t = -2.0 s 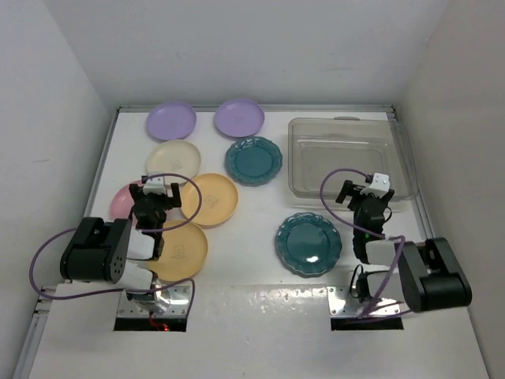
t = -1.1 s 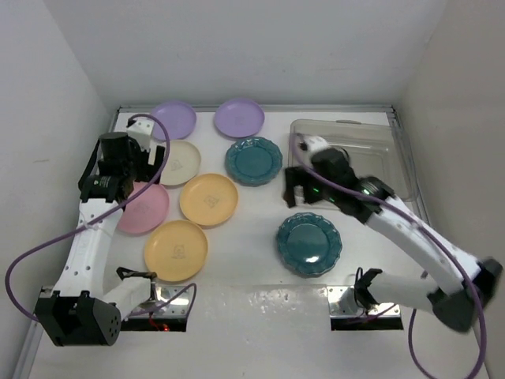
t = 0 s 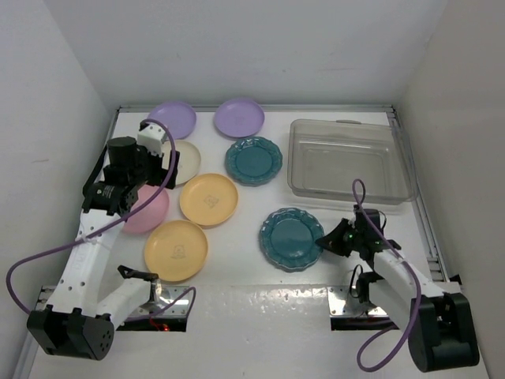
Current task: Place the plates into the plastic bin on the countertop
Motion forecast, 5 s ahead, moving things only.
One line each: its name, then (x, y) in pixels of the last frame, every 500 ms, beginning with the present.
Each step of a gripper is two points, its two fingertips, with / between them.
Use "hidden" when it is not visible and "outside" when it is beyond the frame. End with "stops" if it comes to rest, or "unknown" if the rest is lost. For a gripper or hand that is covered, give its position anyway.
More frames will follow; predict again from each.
teal scalloped plate: (292, 239) (277, 252) (259, 212) (342, 135) (336, 171) stops
teal scalloped plate: (253, 160) (253, 160) (253, 160) (253, 160) (253, 160) (253, 160) (253, 160) (253, 160) (251, 159) (231, 158) (228, 158)
robot's left gripper: (149, 161)/(178, 171) (148, 162)/(177, 171) (147, 162)/(175, 171) (145, 163)/(173, 172) (144, 162)/(172, 172) (140, 163)/(169, 173) (140, 169)/(169, 178) (133, 193)/(163, 198) (130, 191)/(160, 194) stops
robot's right gripper: (319, 245)/(319, 246) (297, 238)/(298, 238) (279, 193)/(280, 194) (363, 136)/(364, 137) (359, 167)/(363, 174) (303, 124)/(323, 129) (246, 173)/(260, 183) (254, 169)/(265, 182) (256, 175)/(258, 178) (246, 175)/(248, 178) (242, 171)/(243, 172)

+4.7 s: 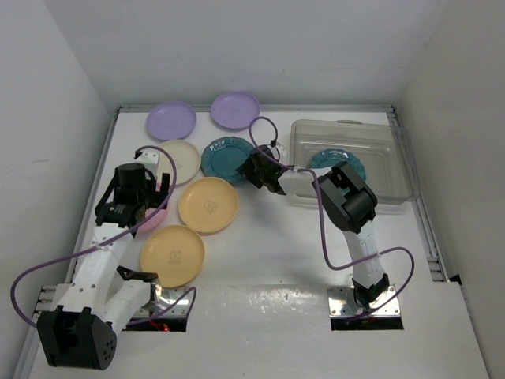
teal scalloped plate: (229, 160) (227, 156) (228, 153) (245, 141) (308, 128) (336, 160) (339, 170) stops
robot's left gripper: (130, 190)/(160, 194) (130, 188)/(159, 193) (128, 187)/(158, 192) (128, 187)/(158, 192) (130, 183)/(160, 189) (131, 181)/(160, 188) (132, 180)/(161, 187) (135, 177)/(164, 185) (142, 155)/(167, 159) (126, 124)/(149, 122) (142, 138)/(159, 134)
robot's right gripper: (240, 170)/(249, 177) (241, 170)/(242, 171) (244, 153)/(245, 153) (255, 144)/(255, 144) (331, 138)/(331, 139) (360, 177)/(360, 178) (351, 181)/(356, 187) (346, 183)/(361, 190) (321, 144)/(343, 147) (260, 121)/(278, 124) (265, 143)/(285, 143)

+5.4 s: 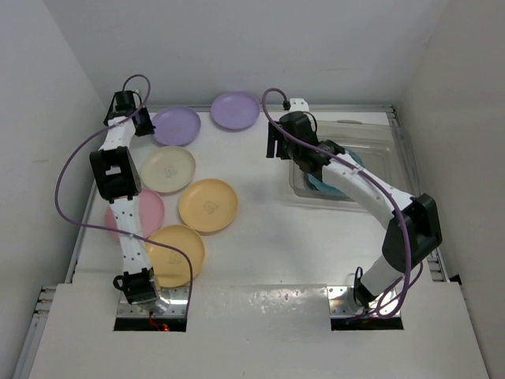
purple plate: (175, 126) (181, 122) (213, 136) (240, 146) (277, 138) (328, 152) (336, 166) stops
purple plate: (235, 111) (235, 111) (235, 111) (235, 111) (235, 111) (235, 111) (235, 111) (235, 111) (251, 128) (246, 132) (243, 131)
robot's left gripper: (154, 131)/(154, 131) (150, 104)/(150, 104) (207, 115)/(207, 115) (218, 128)/(218, 128) (205, 118)/(226, 128) (202, 117)/(223, 119) (202, 111)/(224, 112) (209, 119)/(229, 117) (228, 124)/(230, 125) (213, 137)/(213, 137) (226, 116)/(226, 116)
robot's right gripper: (270, 146)/(291, 145) (255, 146)/(281, 142) (255, 128)/(277, 127) (262, 154)/(267, 154) (296, 150)/(296, 150) (361, 166)/(362, 167) (350, 174)/(367, 187) (339, 161)/(363, 169) (348, 142)/(373, 151) (348, 143)/(372, 152) (298, 142)/(321, 141)

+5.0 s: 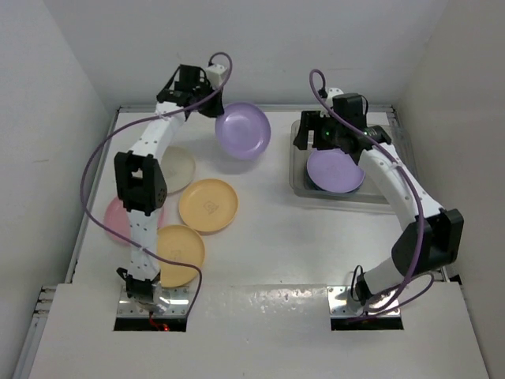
purple plate: (243, 131) (249, 131) (280, 142) (337, 145) (337, 165) stops
orange plate: (208, 205) (208, 205) (208, 205) (208, 205) (208, 205) (208, 205) (208, 205) (210, 207) (257, 175) (329, 143) (339, 162)
robot's left gripper: (225, 112)/(225, 112) (238, 116)/(238, 116) (212, 110)/(233, 123) (168, 121)/(192, 128) (165, 122)/(190, 129) (165, 122)/(189, 129) (115, 146)/(143, 145) (105, 159)/(135, 158) (109, 156)/(138, 155) (113, 155)/(141, 154) (117, 156)/(144, 154)
robot's right gripper: (296, 141)/(318, 140) (270, 141)/(282, 140) (296, 145)/(297, 146) (357, 167)/(358, 168) (347, 176)/(362, 187) (346, 177)/(368, 184) (234, 155)/(256, 148) (228, 201)/(236, 197) (259, 159)/(260, 159) (361, 165)/(362, 165) (358, 167)/(369, 173)

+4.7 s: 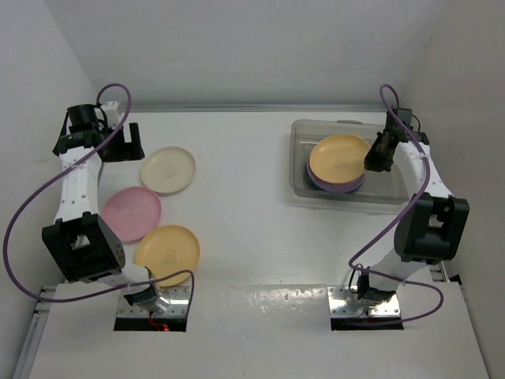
orange plate: (167, 256) (167, 256) (179, 244) (192, 231) (206, 217) (313, 160) (338, 159) (337, 164) stops
cream plate: (168, 169) (168, 169) (168, 169) (168, 169) (168, 169) (168, 169) (168, 169) (169, 169) (180, 163) (215, 149) (224, 147)
robot's left gripper: (117, 156)/(144, 155) (116, 156)/(143, 154) (94, 166)/(122, 161) (88, 181)/(117, 176) (90, 177)/(118, 172) (89, 168)/(116, 163) (92, 166)/(118, 161) (125, 160)/(148, 158) (155, 159)/(155, 159) (192, 136)/(192, 136) (205, 129)/(205, 129)
robot's right gripper: (366, 167)/(368, 168) (354, 170)/(369, 176) (217, 180)/(237, 170) (194, 237)/(197, 234) (233, 199)/(233, 199) (361, 147)/(361, 147) (360, 168)/(364, 171) (353, 168)/(373, 174) (324, 153)/(347, 153) (245, 146)/(268, 139) (255, 150)/(256, 150)

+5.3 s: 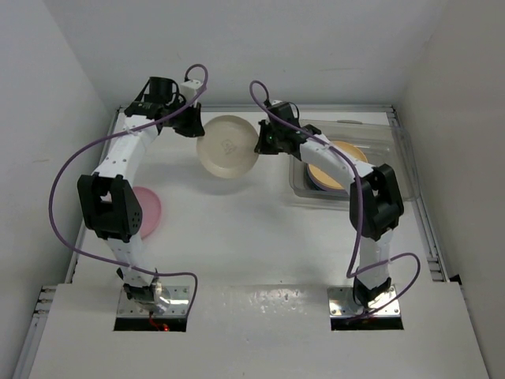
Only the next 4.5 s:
cream plate: (228, 146) (277, 152) (334, 163) (337, 164) stops
pink plate: (131, 214) (131, 214) (131, 214) (131, 214) (161, 195) (200, 166) (224, 153) (291, 146) (338, 152) (339, 161)
robot's left gripper: (204, 132)/(206, 133) (145, 130)/(170, 133) (115, 153)/(141, 151) (91, 201)/(116, 197) (116, 213)/(116, 213) (188, 146)/(188, 146) (196, 146)/(196, 146) (173, 139)/(194, 146) (161, 144)/(183, 149) (161, 146)/(183, 151)
robot's right gripper: (258, 149)/(259, 149) (344, 143)/(345, 143) (356, 175)/(362, 179) (351, 174)/(372, 181) (315, 152)/(340, 151) (232, 151)/(254, 145) (249, 159)/(249, 159) (312, 143)/(312, 143) (365, 176)/(366, 177) (359, 180)/(364, 185)

